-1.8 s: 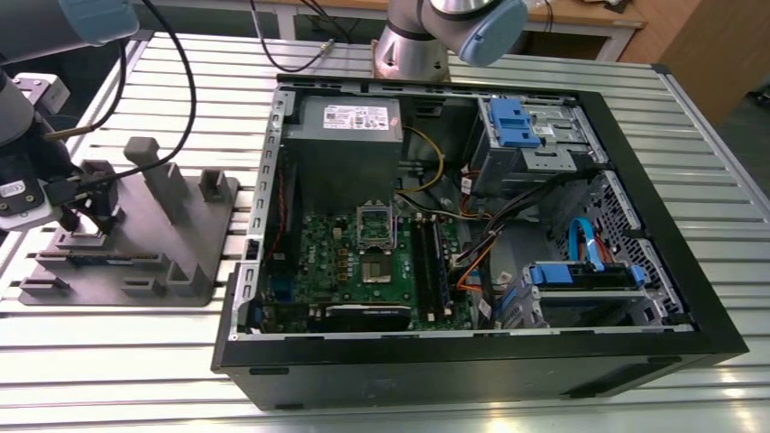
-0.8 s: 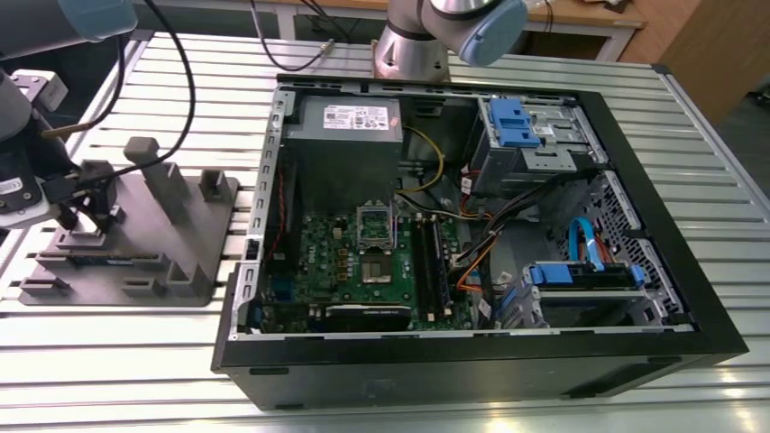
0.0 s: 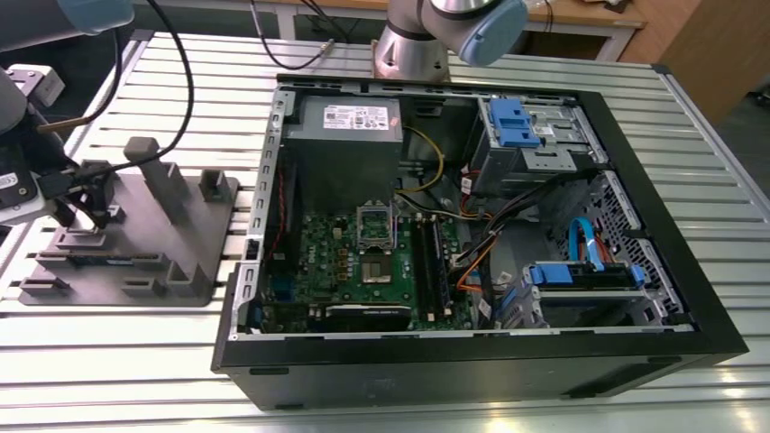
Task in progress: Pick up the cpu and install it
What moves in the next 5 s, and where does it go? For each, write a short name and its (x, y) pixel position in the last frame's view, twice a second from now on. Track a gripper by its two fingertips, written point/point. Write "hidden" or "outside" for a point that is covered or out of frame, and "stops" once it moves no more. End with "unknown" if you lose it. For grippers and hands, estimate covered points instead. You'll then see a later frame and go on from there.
silver square CPU: (82, 220) (79, 217) (76, 213) (72, 210) (69, 206) (66, 203) (62, 199) (58, 196) (55, 192) (47, 184) (41, 178)
gripper: (107, 240)/(78, 239) (105, 237)/(75, 237) (99, 230)/(68, 230) (94, 225)/(62, 224) (94, 224)/(62, 224) (93, 224)/(61, 223) (91, 221)/(59, 221) (87, 217)/(54, 216) (81, 211)/(48, 210) (74, 203)/(40, 202) (67, 194)/(31, 194)

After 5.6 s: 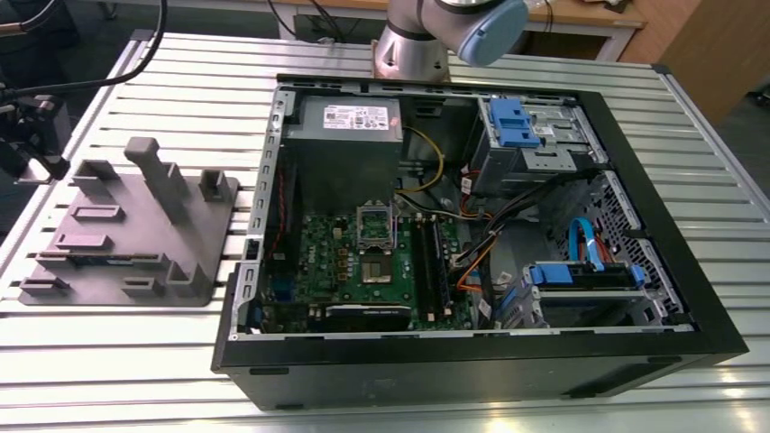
silver square CPU: (36, 173) (32, 170) (21, 157) (11, 143) (0, 130) hidden hidden hidden hidden hidden (8, 111)
gripper: (64, 192)/(29, 191) (61, 188)/(25, 188) (51, 178)/(14, 177) (39, 164)/(1, 163) (27, 150)/outside (14, 136)/outside (10, 132)/outside (10, 132)/outside (16, 132)/outside (27, 132)/outside (41, 132)/outside

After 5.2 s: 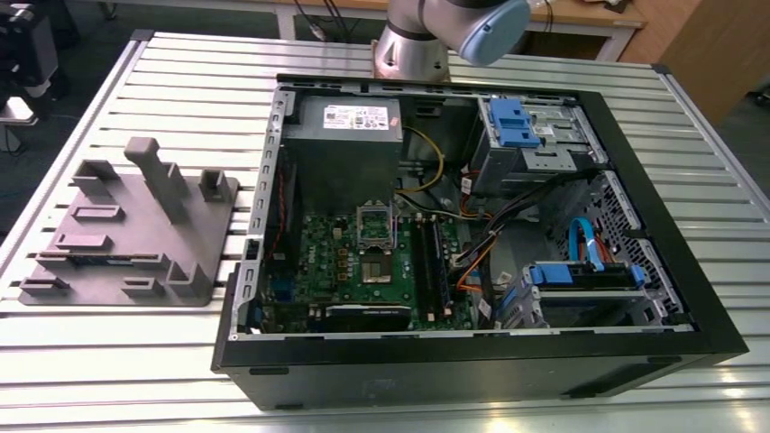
silver square CPU: (17, 111) (35, 112) (52, 112) (70, 112) (89, 113) (109, 114) (130, 114) (145, 115) (161, 115) (177, 115) (196, 117)
gripper: (48, 132)/(6, 131) (64, 132)/(23, 131) (81, 132)/(39, 131) (99, 133)/(58, 131) (117, 133)/(76, 132) (136, 133)/(95, 132) (154, 133)/(113, 132) (171, 133)/(130, 132) (187, 133)/(147, 132) (203, 134)/(164, 133) (219, 134)/(179, 133)

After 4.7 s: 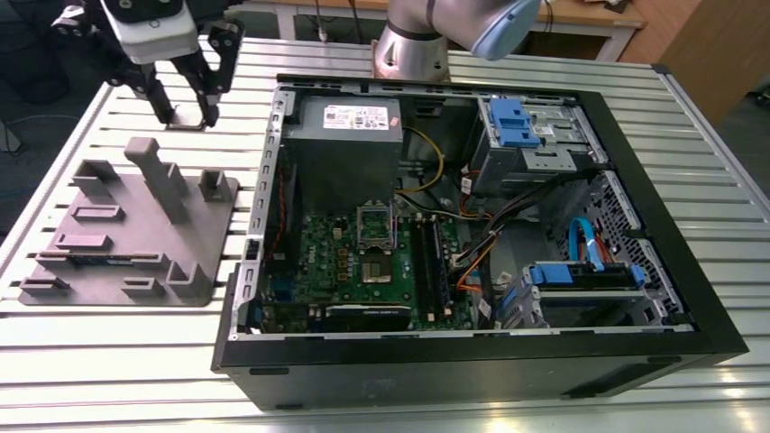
silver square CPU: (186, 117) (203, 118) (219, 118) (235, 119) (249, 120) (263, 120) (278, 121) (292, 121) (306, 123) (320, 124) (335, 125)
gripper: (209, 134)/(170, 133) (225, 134)/(185, 133) (241, 134)/(202, 133) (256, 135)/(217, 133) (270, 135)/(231, 134) (284, 135)/(245, 134) (298, 135)/(259, 134) (312, 136)/(274, 134) (325, 136)/(288, 135) (340, 137)/(302, 136) (355, 138)/(318, 137)

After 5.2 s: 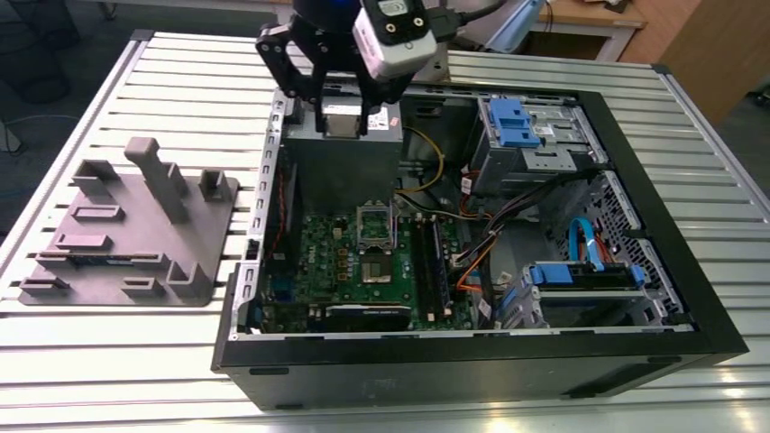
silver square CPU: (342, 125) (351, 126) (357, 128) (360, 129) (361, 130) (361, 136) (360, 143) (361, 152) (362, 158) (366, 160) (369, 162)
gripper: (361, 138)/(324, 137) (372, 139)/(335, 138) (380, 141)/(343, 140) (381, 141)/(345, 140) (381, 142)/(345, 141) (382, 147)/(345, 146) (382, 155)/(345, 154) (382, 164)/(345, 163) (384, 170)/(347, 169) (389, 172)/(352, 171) (391, 174)/(354, 173)

